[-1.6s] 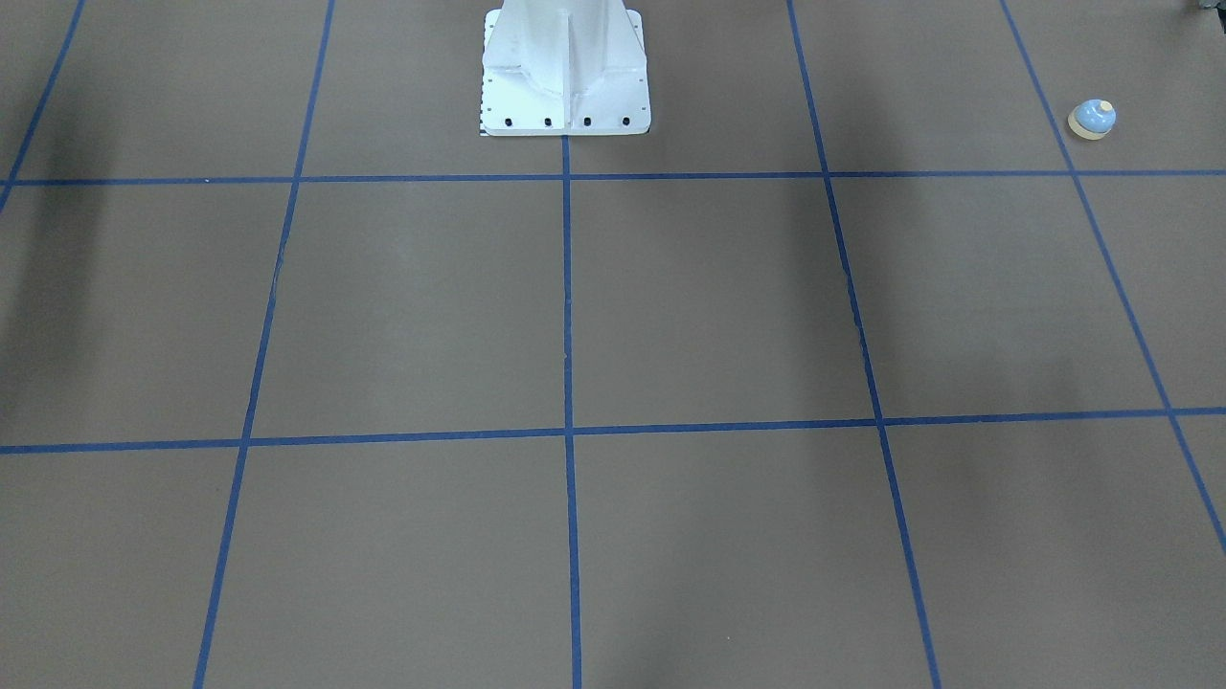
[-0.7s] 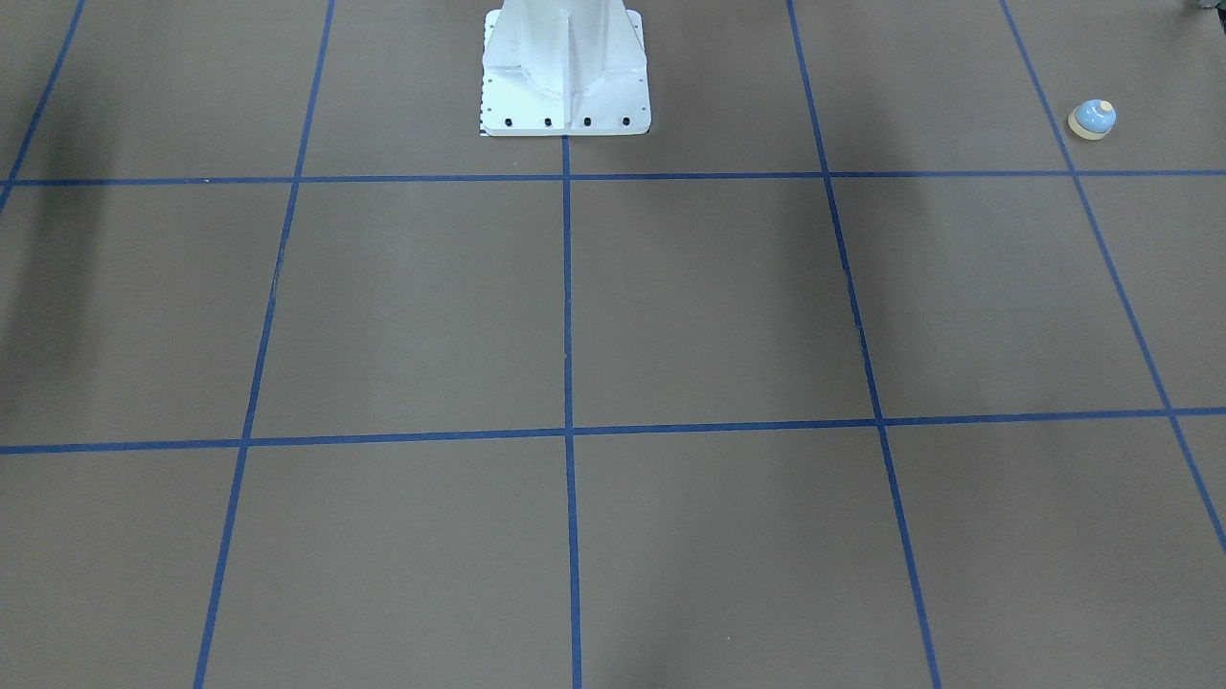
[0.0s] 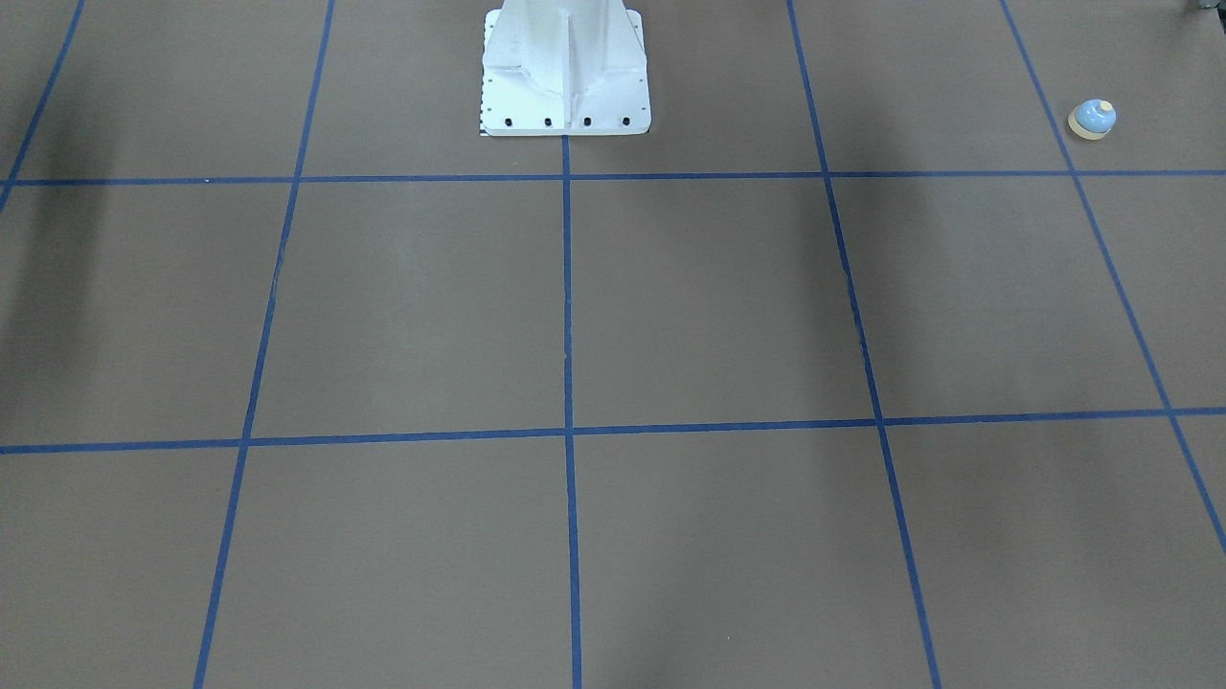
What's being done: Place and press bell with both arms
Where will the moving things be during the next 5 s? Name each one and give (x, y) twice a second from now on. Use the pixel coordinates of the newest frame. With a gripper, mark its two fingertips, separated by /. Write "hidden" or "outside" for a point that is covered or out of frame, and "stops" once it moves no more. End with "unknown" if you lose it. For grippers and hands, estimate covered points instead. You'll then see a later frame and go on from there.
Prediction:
robot's left gripper: outside outside outside/(1207, 196) (1212, 164)/(1152, 153) (1187, 141)/(1131, 131) (1154, 136)/(1103, 124) (1128, 135)/(1077, 126) (1126, 127)/(1076, 119) (1123, 126)/(1073, 117) (1115, 127)/(1065, 119) (1117, 117)/(1067, 109)

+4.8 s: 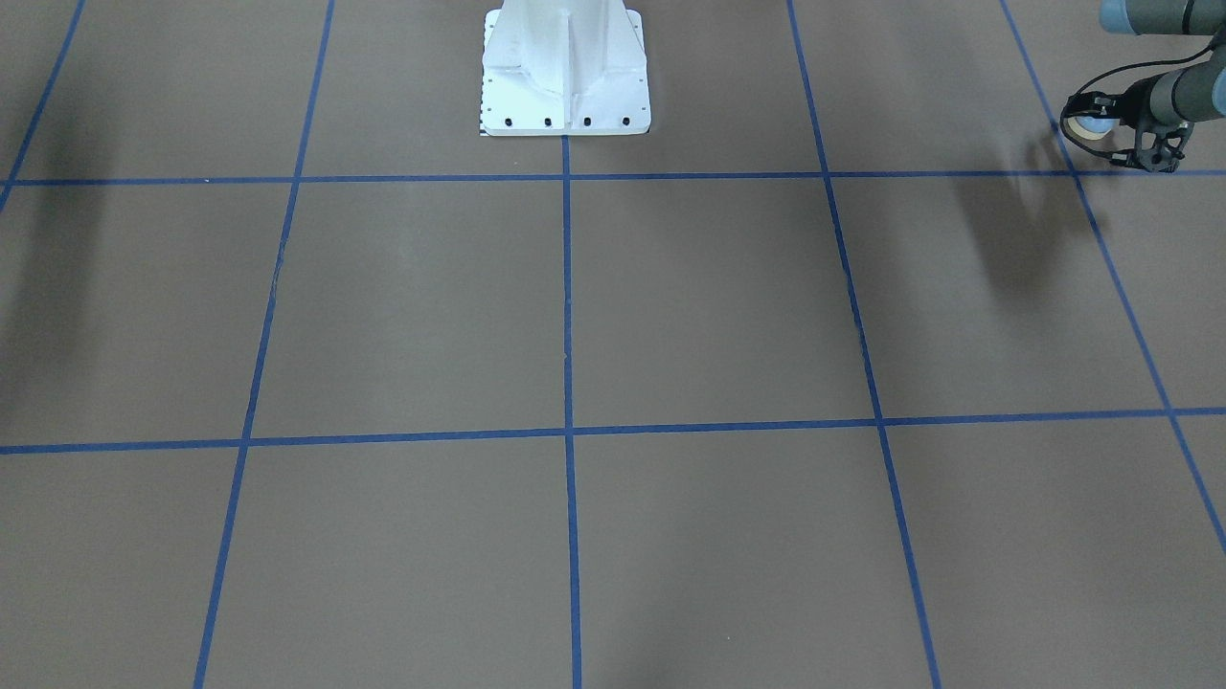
light blue bell: (1092, 119) (1092, 119) (1092, 119) (1091, 117) (1088, 112) (1085, 108) (1060, 128) (1021, 178) (979, 233) (919, 273) (813, 318)
robot's left gripper: (1114, 121)/(1064, 113) (1119, 113)/(1069, 105) (1117, 117)/(1067, 108) (1114, 119)/(1067, 111) (1105, 120)/(1069, 112) (1100, 110)/(1064, 100) (1076, 125)/(1040, 113) (1044, 176)/(1007, 166) (1002, 230)/(961, 221) (934, 276)/(887, 269) (796, 329)/(745, 329)

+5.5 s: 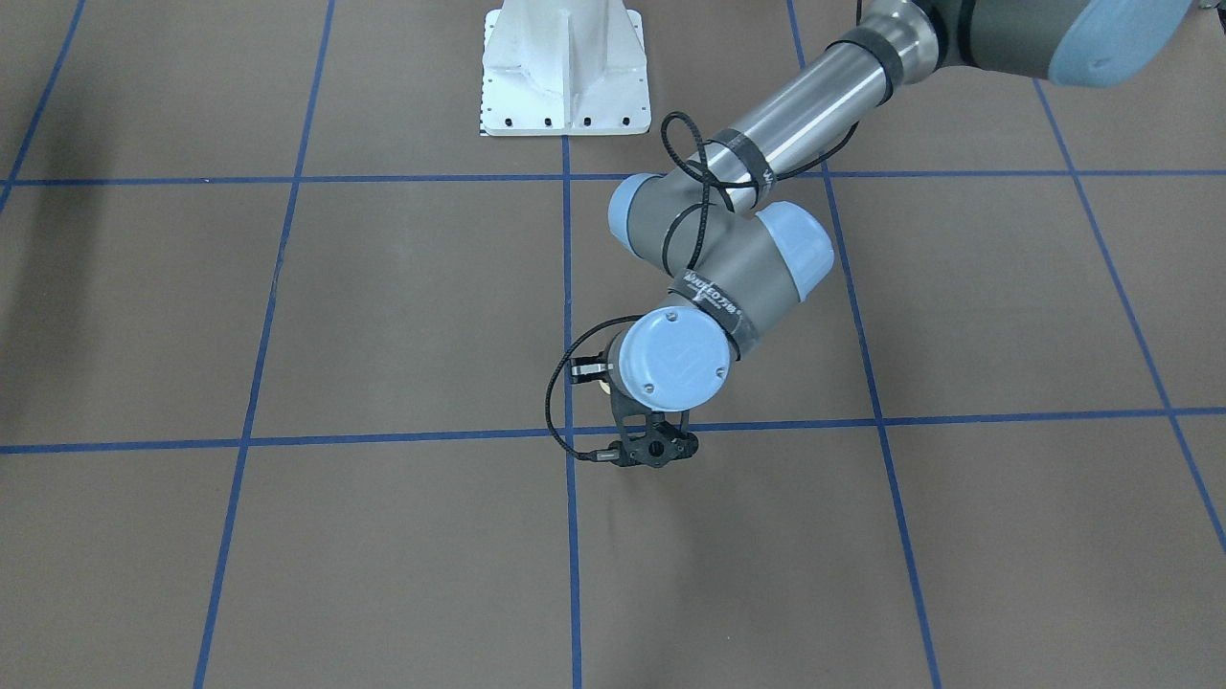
light blue bell: (619, 375) hidden hidden hidden (579, 385) stops
robot's left gripper: (665, 363)/(615, 368) (606, 360)/(557, 367) (604, 361)/(545, 370) (614, 373)/(543, 383) (702, 392)/(622, 398) (864, 400)/(781, 397) (1078, 394)/(994, 377) outside/(1177, 303) outside outside outside
robot's right gripper: outside outside outside outside outside (150, 312)/(62, 350) (379, 348)/(292, 375) (554, 381)/(466, 396) (645, 385)/(569, 392) (615, 381)/(602, 382) (596, 393)/(596, 393)

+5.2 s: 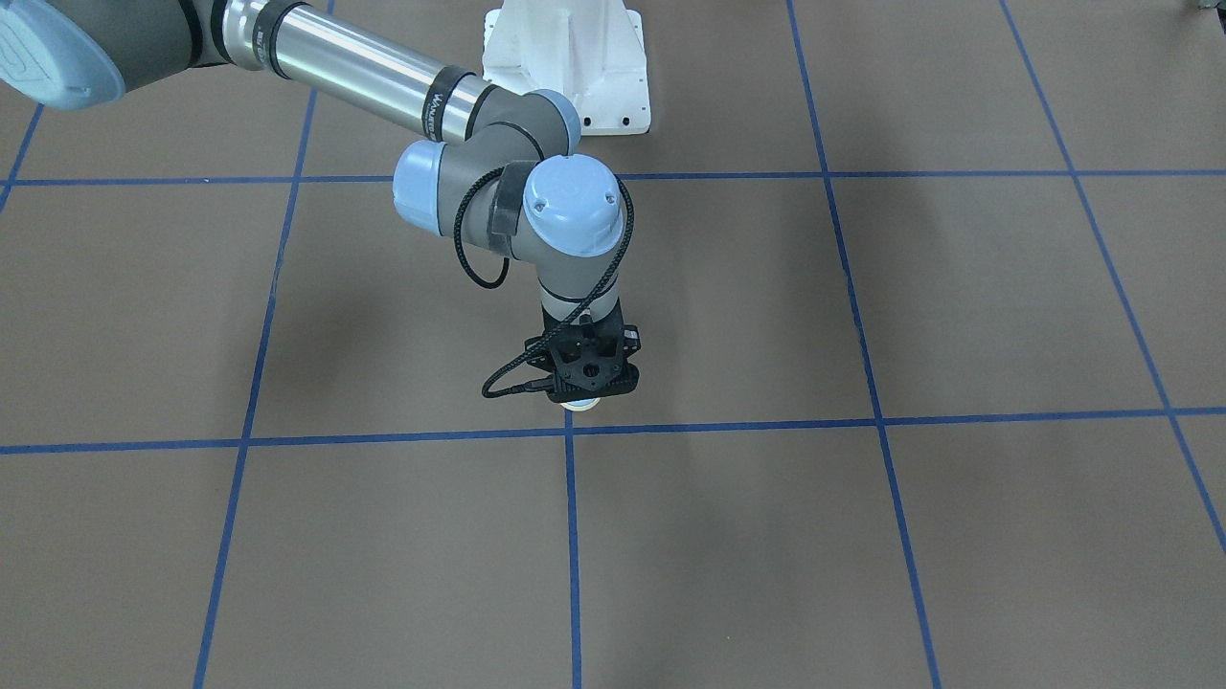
robot's right gripper: (593, 394)/(593, 394) (592, 389)/(592, 389) (594, 384)/(594, 384) (598, 385)/(597, 385) (561, 399)/(512, 403) (337, 431)/(242, 451) outside outside outside outside outside

